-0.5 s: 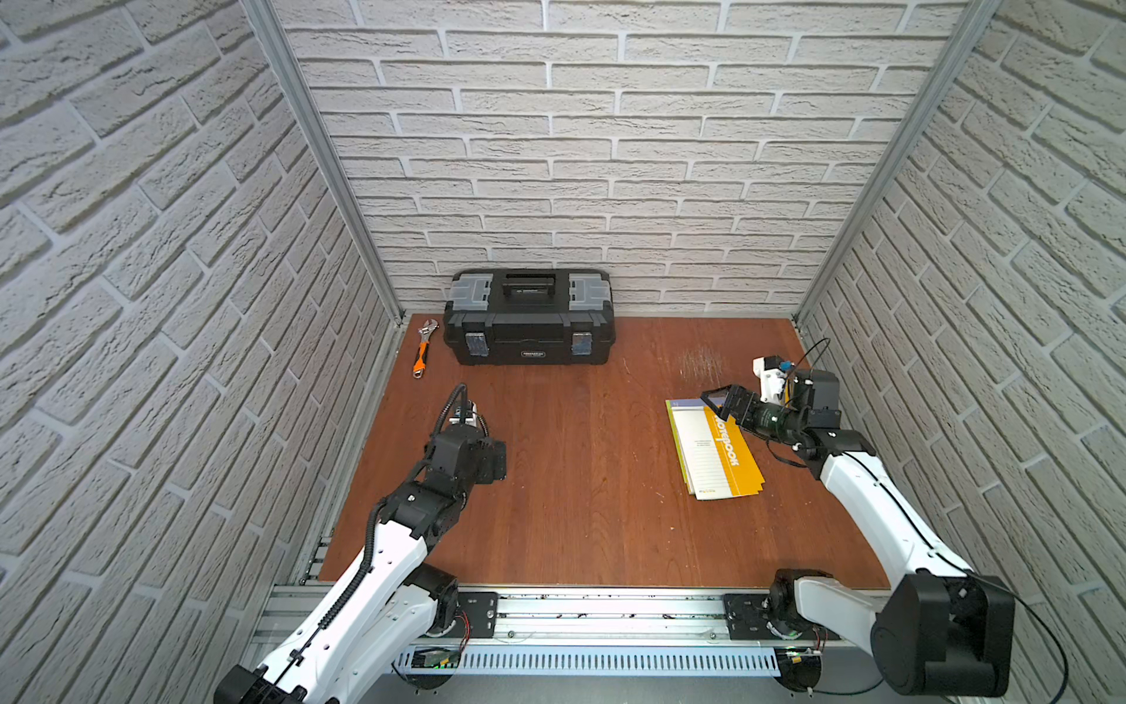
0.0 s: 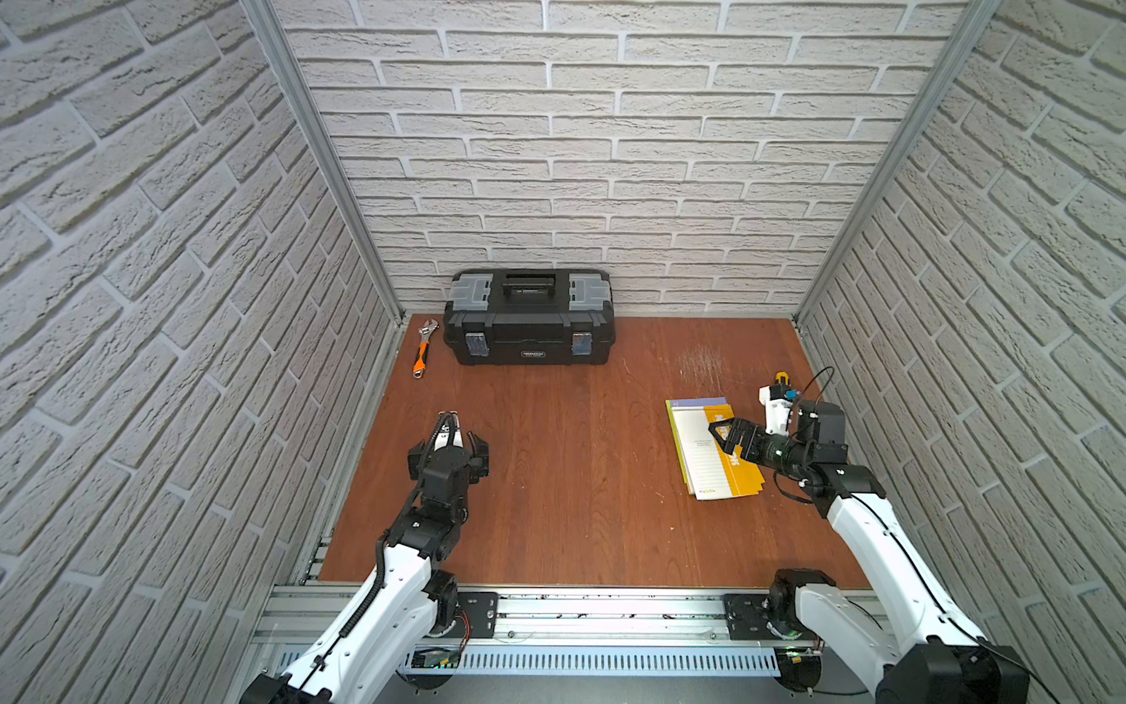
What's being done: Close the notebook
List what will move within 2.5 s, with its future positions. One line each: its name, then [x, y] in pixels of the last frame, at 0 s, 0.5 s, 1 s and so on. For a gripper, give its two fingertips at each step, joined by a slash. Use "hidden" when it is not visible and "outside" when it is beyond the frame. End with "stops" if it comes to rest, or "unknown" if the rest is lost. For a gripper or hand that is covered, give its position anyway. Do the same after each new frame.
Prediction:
robot's left gripper: [426, 442]/[473, 438] [420, 440]/[463, 432] [431, 419]/[472, 417] stops
robot's right gripper: [711, 426]/[744, 437] [727, 438]/[767, 447] [739, 439]/[782, 444] [720, 434]/[761, 435] [712, 400]/[754, 398] unknown

